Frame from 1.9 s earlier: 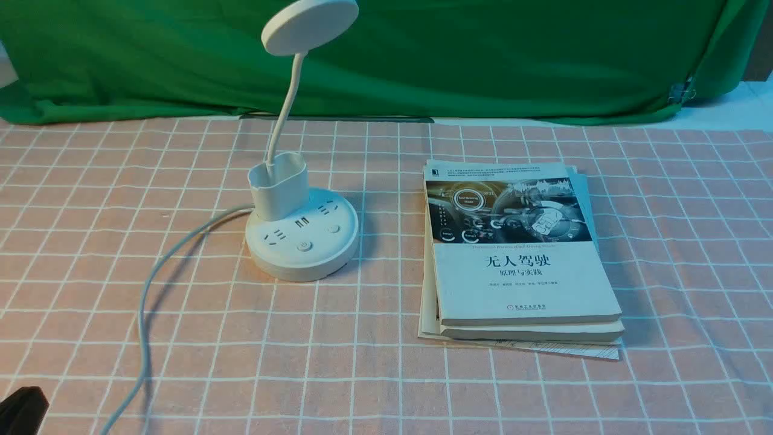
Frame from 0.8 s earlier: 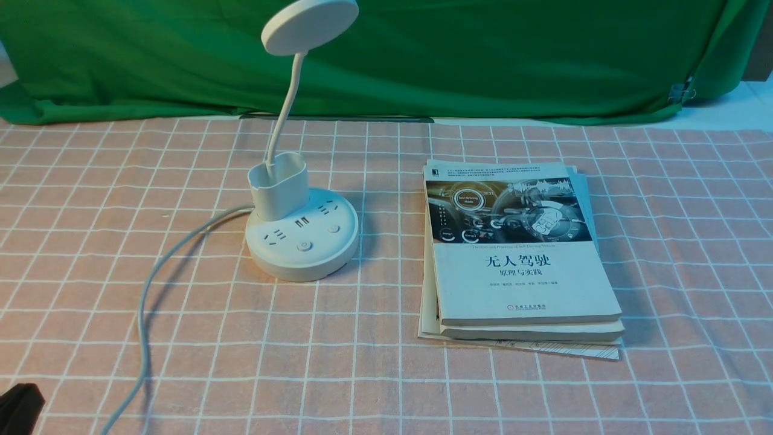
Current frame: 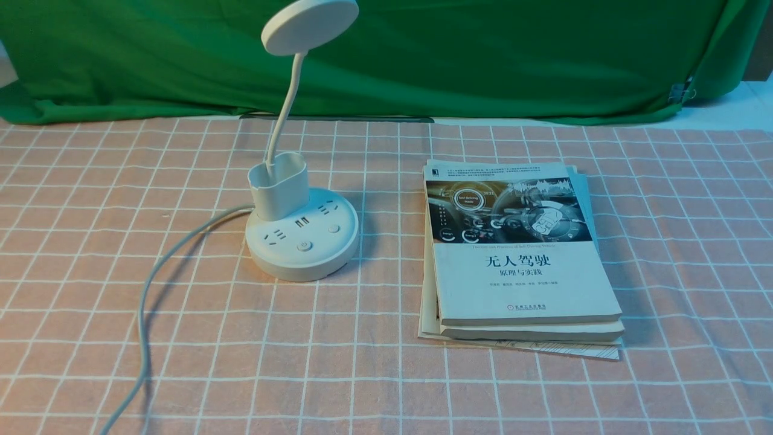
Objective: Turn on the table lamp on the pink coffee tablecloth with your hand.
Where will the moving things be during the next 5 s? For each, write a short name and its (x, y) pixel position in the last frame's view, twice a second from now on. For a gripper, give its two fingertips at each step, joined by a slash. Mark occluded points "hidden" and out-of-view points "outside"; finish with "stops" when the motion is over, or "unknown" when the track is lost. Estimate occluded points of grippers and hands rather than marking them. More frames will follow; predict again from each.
robot's left gripper: outside outside (78, 65)/(79, 65) (297, 222)/(297, 222) (329, 203)/(329, 203) (334, 224)/(334, 224) (336, 229)/(336, 229) (334, 244)/(334, 244) (327, 233)/(327, 233) (344, 219)/(344, 219) (343, 229)/(343, 229)

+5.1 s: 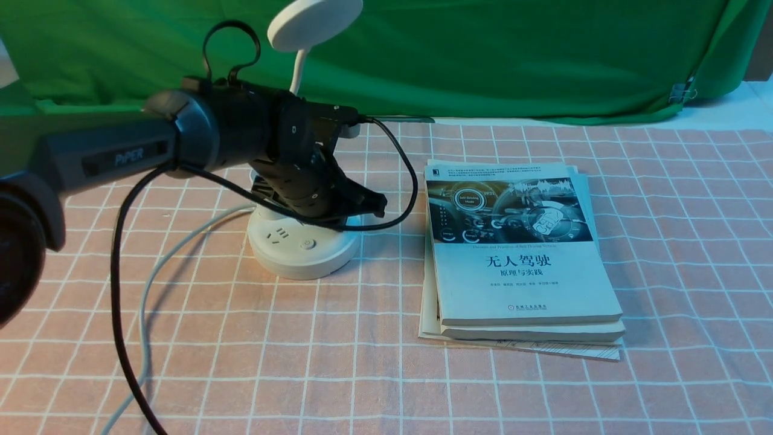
robot's left gripper: (343, 232)/(343, 232) (335, 261)/(335, 261) (234, 268)/(234, 268) outside outside/(0, 309) outside outside (11, 394)/(12, 394) stops

